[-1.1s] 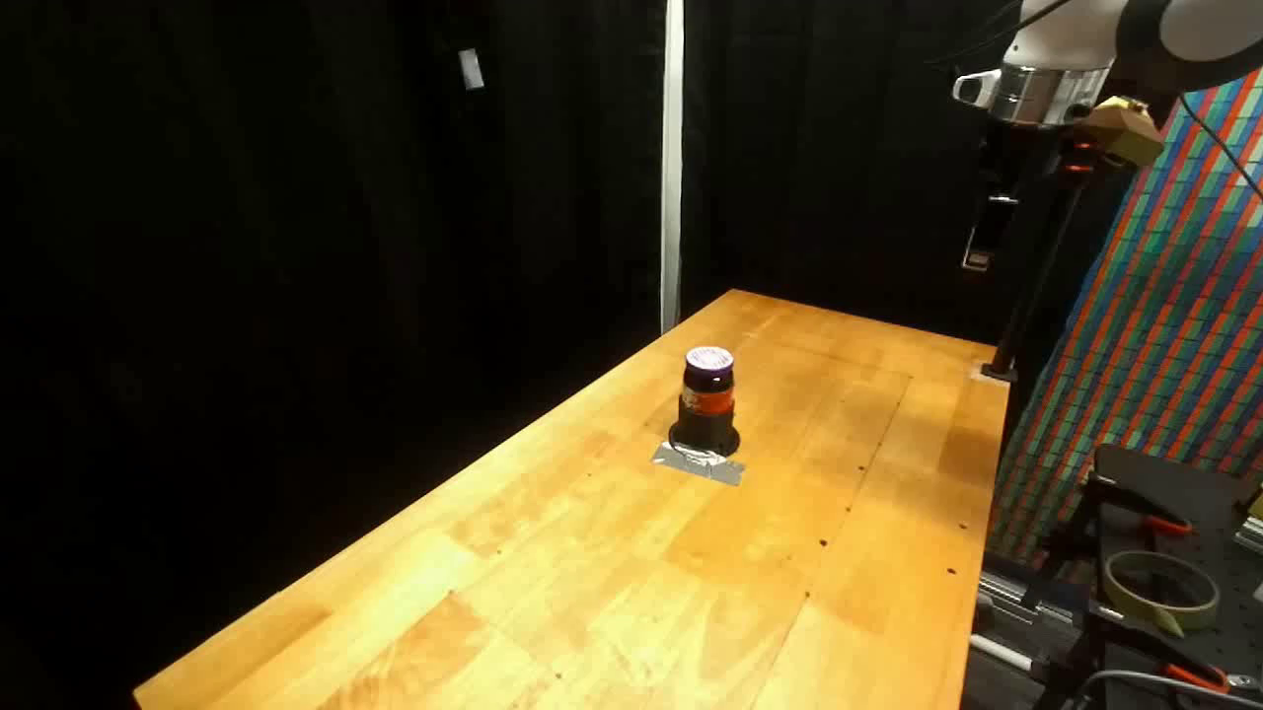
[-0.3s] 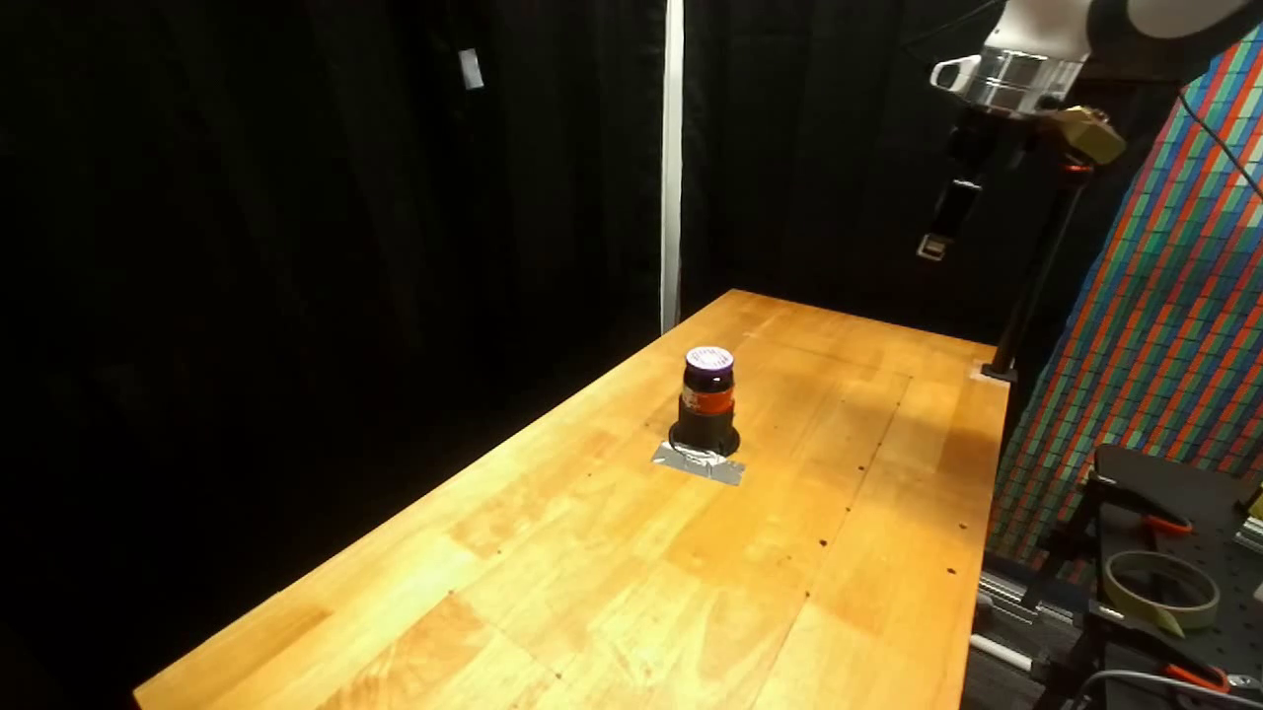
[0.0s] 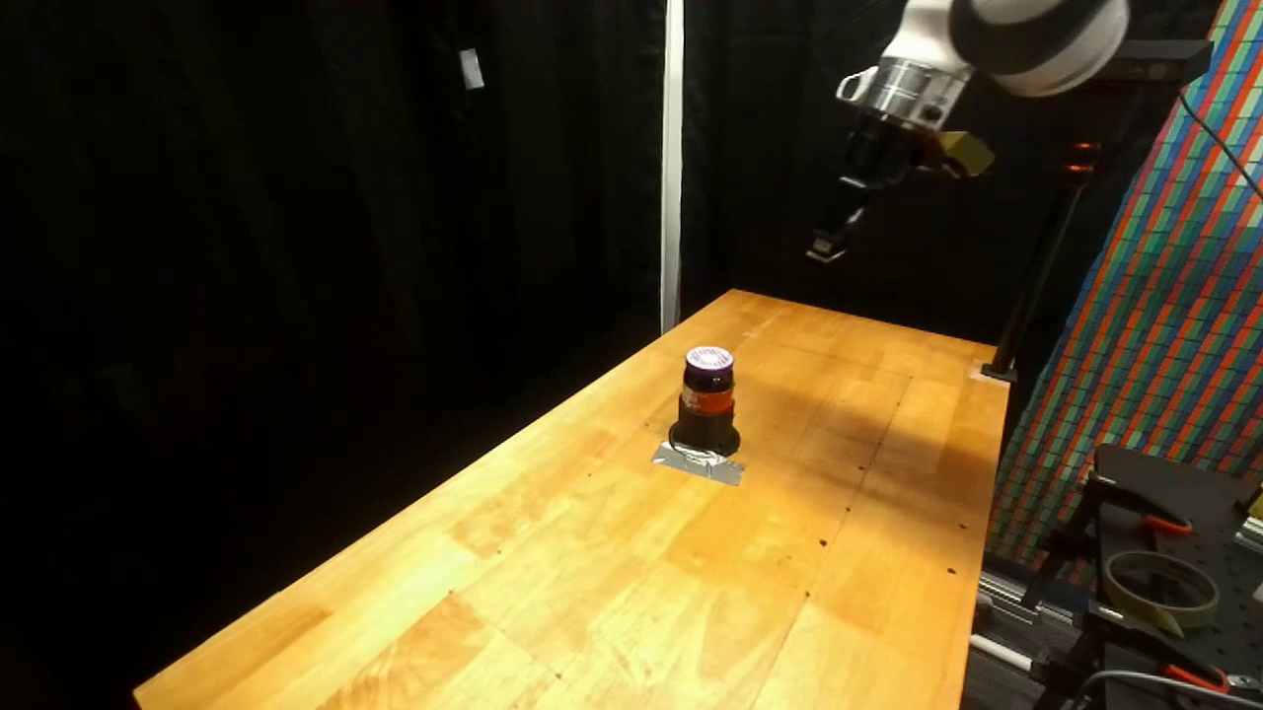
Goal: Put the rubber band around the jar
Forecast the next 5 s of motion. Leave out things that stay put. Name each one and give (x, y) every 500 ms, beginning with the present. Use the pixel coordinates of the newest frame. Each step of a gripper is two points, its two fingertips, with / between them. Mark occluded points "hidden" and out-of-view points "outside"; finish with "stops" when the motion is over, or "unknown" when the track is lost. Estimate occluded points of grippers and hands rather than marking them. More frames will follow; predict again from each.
gripper: (835, 257)/(820, 268) (736, 303)/(713, 317) (714, 345)/(689, 363) (710, 359)/(686, 376) (710, 367)/(685, 383) (715, 371)/(687, 385) (708, 373)/(679, 387) (712, 379)/(681, 394) (702, 370)/(670, 383) (708, 377)/(676, 391) (729, 375)/(697, 390)

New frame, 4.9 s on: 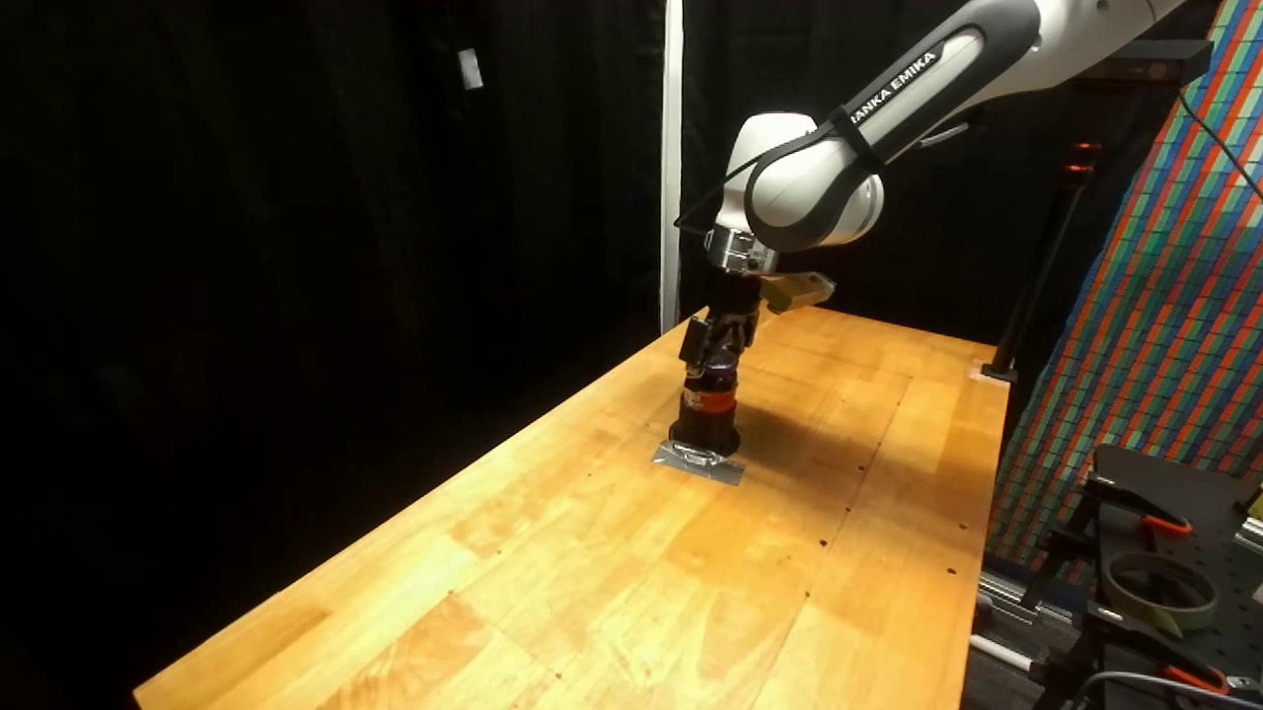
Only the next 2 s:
gripper: (726, 375)/(694, 389) (745, 380)/(713, 393) (765, 385)/(737, 397) (752, 391)/(741, 395) (740, 364)/(738, 364)

